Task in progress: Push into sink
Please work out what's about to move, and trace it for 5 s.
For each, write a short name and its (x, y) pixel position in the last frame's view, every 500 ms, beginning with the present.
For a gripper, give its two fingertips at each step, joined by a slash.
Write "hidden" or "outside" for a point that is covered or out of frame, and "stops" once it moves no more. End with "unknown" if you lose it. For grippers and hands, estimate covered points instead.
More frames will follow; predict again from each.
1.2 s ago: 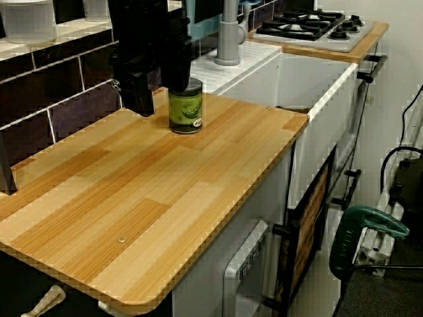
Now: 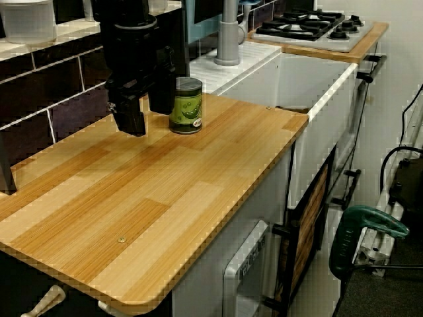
green can: (185, 106) (187, 101) (189, 97) (201, 89) (206, 85) (208, 84) (212, 82) (220, 81) (227, 79) hidden hidden
black robot gripper: (136, 134)/(163, 113) (148, 130)/(173, 110) (160, 127)/(182, 106) (179, 120)/(201, 99) (180, 114)/(202, 92) (175, 109)/(198, 86) (176, 107)/(198, 84) (186, 110)/(207, 88) (196, 112)/(216, 92) (211, 107)/(232, 88) (226, 101)/(247, 84)

